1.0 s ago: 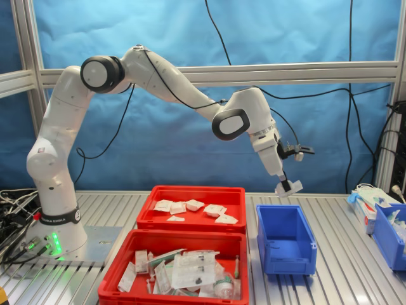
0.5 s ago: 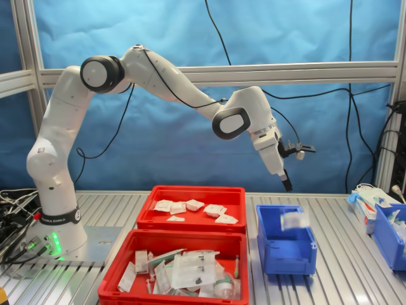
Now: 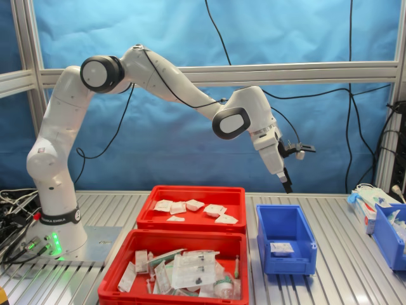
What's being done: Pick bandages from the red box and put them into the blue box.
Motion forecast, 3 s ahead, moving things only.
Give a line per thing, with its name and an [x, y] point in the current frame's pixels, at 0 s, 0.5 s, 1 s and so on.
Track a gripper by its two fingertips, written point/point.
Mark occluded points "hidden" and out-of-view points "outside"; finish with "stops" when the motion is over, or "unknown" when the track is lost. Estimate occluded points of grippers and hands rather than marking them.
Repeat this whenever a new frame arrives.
gripper: [285, 185]/[286, 180] [279, 191]/[280, 183] [267, 190]/[269, 182] [238, 184]/[242, 174] [224, 183]/[230, 173] [216, 183]/[223, 173] [217, 179]/[223, 169]

